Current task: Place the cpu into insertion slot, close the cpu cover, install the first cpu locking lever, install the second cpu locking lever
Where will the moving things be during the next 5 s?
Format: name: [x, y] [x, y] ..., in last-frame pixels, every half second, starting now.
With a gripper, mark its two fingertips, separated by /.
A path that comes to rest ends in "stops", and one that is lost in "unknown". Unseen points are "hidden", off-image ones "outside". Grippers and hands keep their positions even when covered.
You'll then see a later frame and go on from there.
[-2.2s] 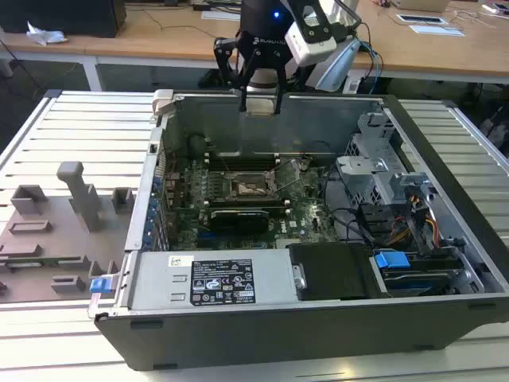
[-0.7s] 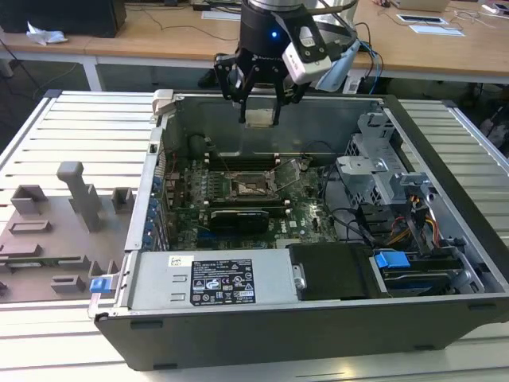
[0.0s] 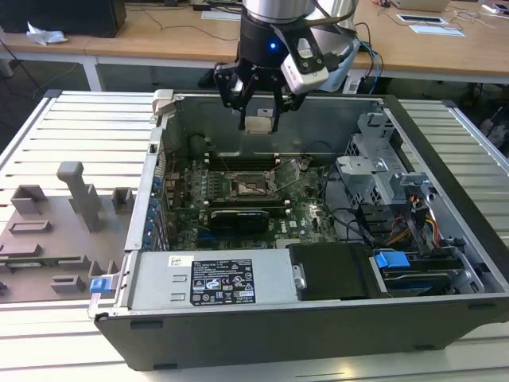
silver square CPU: [258, 125] [258, 128] [257, 132] [257, 135] [256, 138] [256, 143] [257, 147] [258, 151] [257, 157] [257, 161] [257, 162]
gripper: [271, 130]/[244, 129] [271, 133]/[244, 132] [271, 136]/[244, 135] [270, 138]/[244, 137] [270, 142]/[244, 142] [269, 147]/[243, 146] [270, 150]/[245, 149] [271, 155]/[246, 154] [270, 161]/[246, 160] [269, 166]/[245, 165] [269, 166]/[245, 166]

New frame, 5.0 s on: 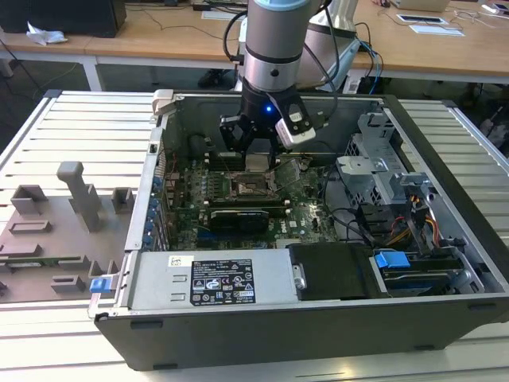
gripper: [269, 166]/[245, 166] [269, 167]/[245, 166] [270, 168]/[246, 165] [271, 170]/[247, 165] [271, 171]/[248, 164] [271, 172]/[250, 164] [271, 173]/[251, 164] stops

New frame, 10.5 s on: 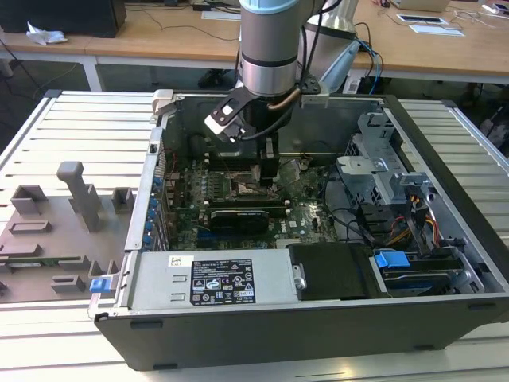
silver square CPU: [263, 173] [260, 172] [256, 171] [254, 171] [254, 174] [254, 176] [254, 177] [254, 179] stops
gripper: [266, 185]/[264, 168] [265, 185]/[263, 168] [258, 182]/[257, 165] [257, 182]/[256, 166] [257, 185]/[256, 168] [257, 187]/[256, 171] [257, 189]/[255, 172] [256, 190]/[255, 173] stops

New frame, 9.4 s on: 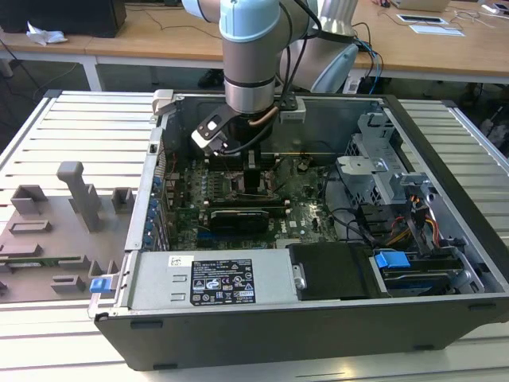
gripper: [251, 193]/[250, 175] [251, 193]/[250, 175] [251, 192]/[250, 174] [252, 186]/[251, 170] [252, 176]/[251, 169] [252, 168]/[252, 168] [252, 165]/[252, 165] [253, 163]/[253, 162] [253, 158]/[253, 158] stops

